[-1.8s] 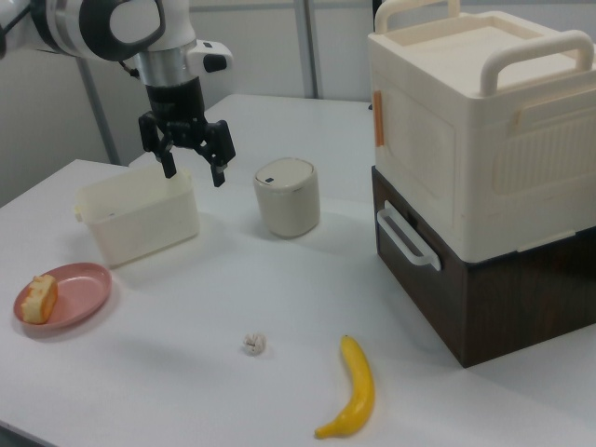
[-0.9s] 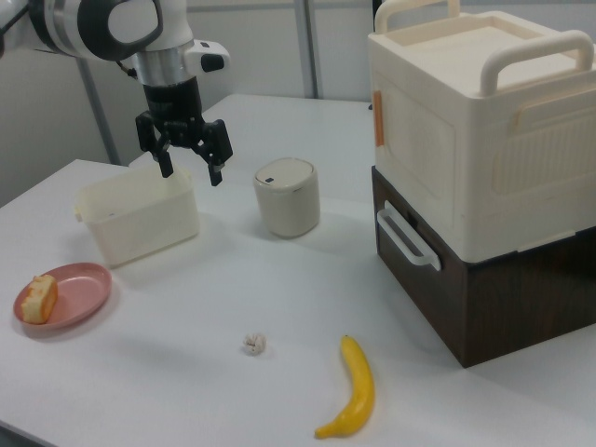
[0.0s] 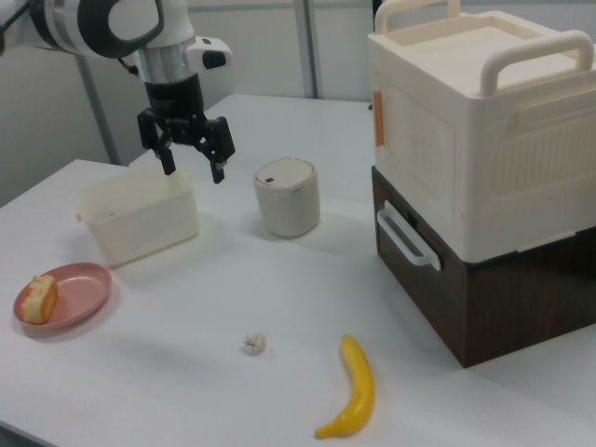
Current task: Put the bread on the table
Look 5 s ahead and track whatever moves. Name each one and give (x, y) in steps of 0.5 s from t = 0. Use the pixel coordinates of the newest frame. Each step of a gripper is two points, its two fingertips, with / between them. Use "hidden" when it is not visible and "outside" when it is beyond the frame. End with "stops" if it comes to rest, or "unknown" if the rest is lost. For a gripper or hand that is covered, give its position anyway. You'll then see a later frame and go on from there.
gripper: (219, 181)/(174, 174) (219, 180)/(174, 173) (219, 180)/(174, 173) (208, 177)/(162, 171) (147, 170)/(101, 170) (96, 174)/(48, 177) (57, 184)/(8, 187) (25, 192)/outside (26, 221)/outside (37, 253)/outside (45, 273)/outside

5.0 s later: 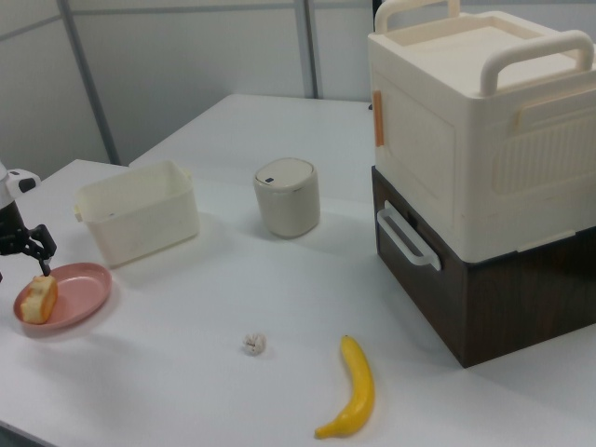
piece of bread: (39, 299) (39, 299) (41, 298) (46, 297) (46, 292) (43, 277) (32, 224) (84, 209) (143, 199) (170, 188) (178, 195)
gripper: (45, 274)/outside (55, 287)/(10, 294) (60, 293)/(15, 301) (54, 303)/(35, 307) (47, 305)/(40, 306) (42, 277)/(37, 278) (30, 226)/(25, 227) (58, 215)/(54, 216) (146, 209)/(141, 209) (171, 189)/(166, 189) (169, 191)/(165, 191)

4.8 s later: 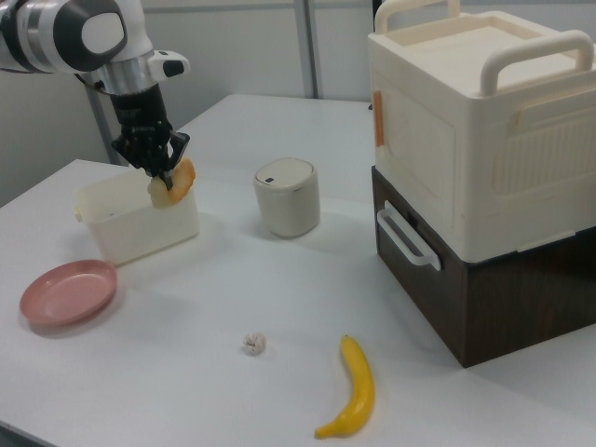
piece of bread: (172, 183) (184, 208) (196, 234) (203, 256) (206, 278) (209, 299) stops
gripper: (169, 189)/(164, 189) (174, 205)/(170, 205) (191, 243)/(186, 243) (203, 261)/(198, 261) (202, 267)/(196, 267) (216, 264)/(177, 265) (217, 264)/(175, 264) (214, 229)/(173, 228) (219, 196)/(178, 192) (243, 192)/(204, 182) (260, 184)/(220, 172)

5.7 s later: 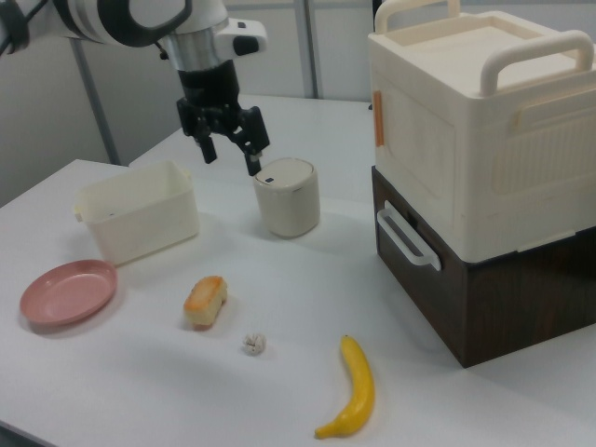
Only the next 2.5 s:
gripper: (256, 173)/(215, 163) (225, 164)/(184, 157) (221, 163)/(179, 156) stops

